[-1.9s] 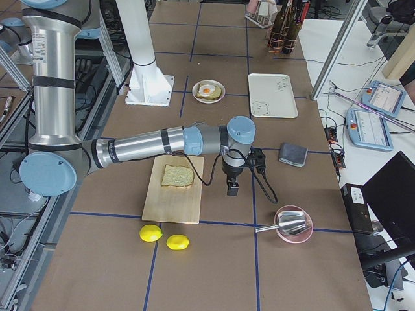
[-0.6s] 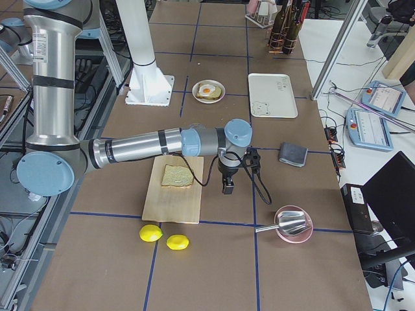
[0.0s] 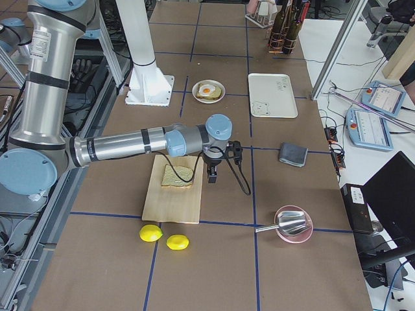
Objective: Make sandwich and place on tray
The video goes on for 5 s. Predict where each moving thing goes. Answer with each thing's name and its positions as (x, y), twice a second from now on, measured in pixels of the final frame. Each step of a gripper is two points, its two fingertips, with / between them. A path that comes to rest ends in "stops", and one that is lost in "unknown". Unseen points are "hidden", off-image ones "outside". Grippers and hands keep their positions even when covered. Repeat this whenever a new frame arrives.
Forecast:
plain bread slice: (178, 176) (178, 176) (178, 176) (178, 176) (178, 176) (178, 176) (177, 175) (176, 171) (186, 147) (198, 119) (207, 98)
robot's right gripper: (209, 161)/(210, 180) (193, 161)/(193, 179) (188, 165)/(188, 183) (185, 173)/(184, 190) (183, 176)/(182, 190) (182, 181)/(182, 186) (181, 183)/(181, 184) (180, 176)/(180, 178) (183, 163)/(183, 164) (202, 132)/(202, 133) (210, 98)/(209, 99)

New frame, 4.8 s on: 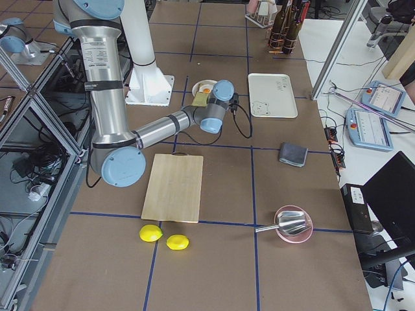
plain bread slice: (206, 100) (207, 94) (208, 88) stops
robot's left gripper: outside outside outside outside outside outside outside (235, 1)/(232, 3) (230, 27)/(228, 29) (220, 54)/(220, 57) (212, 71)/(212, 74)
robot's right gripper: (210, 107)/(209, 108) (208, 88)/(208, 89) (209, 89)/(209, 90) (209, 90)/(209, 91) (210, 90)/(210, 91) (211, 92)/(211, 93) (211, 88)/(211, 95) (217, 83)/(215, 94) (232, 87)/(229, 103) (235, 93)/(232, 109) (234, 94)/(231, 110)

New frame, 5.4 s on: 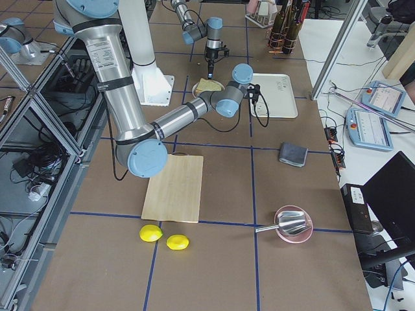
plain bread slice: (209, 87) (209, 87) (209, 87) (213, 87) (233, 84) (252, 81) (261, 83) (267, 86) (272, 89) stops
white plate with toast and fried egg: (209, 91) (209, 91) (209, 91) (213, 91) (233, 88) (252, 85) (260, 87) (265, 90) (270, 93) stops
robot's left gripper: (209, 76)/(209, 78) (208, 80)/(208, 81) (208, 82)/(208, 83) (208, 82)/(209, 82) (217, 79)/(217, 79) (239, 76)/(239, 76) (255, 82)/(255, 82) (257, 85)/(257, 85) (257, 86)/(258, 86) (255, 84)/(258, 84) (246, 68)/(248, 69)

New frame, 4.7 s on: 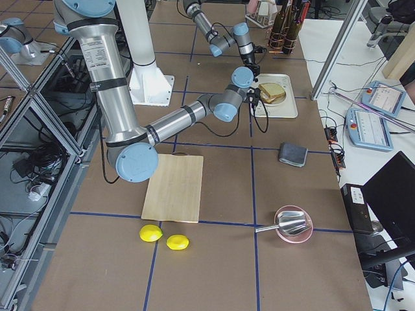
robot's left gripper: (252, 80)/(256, 80) (242, 57)/(243, 58) (240, 22)/(239, 24) outside outside outside outside outside stops
robot's right gripper: (234, 97)/(230, 113) (239, 107)/(237, 125) (251, 134)/(252, 153) (251, 155)/(256, 175) (244, 159)/(249, 178) (244, 157)/(249, 176) (245, 155)/(250, 175) (244, 157)/(249, 176) (237, 169)/(242, 189) (229, 179)/(233, 200) (227, 182)/(230, 203)

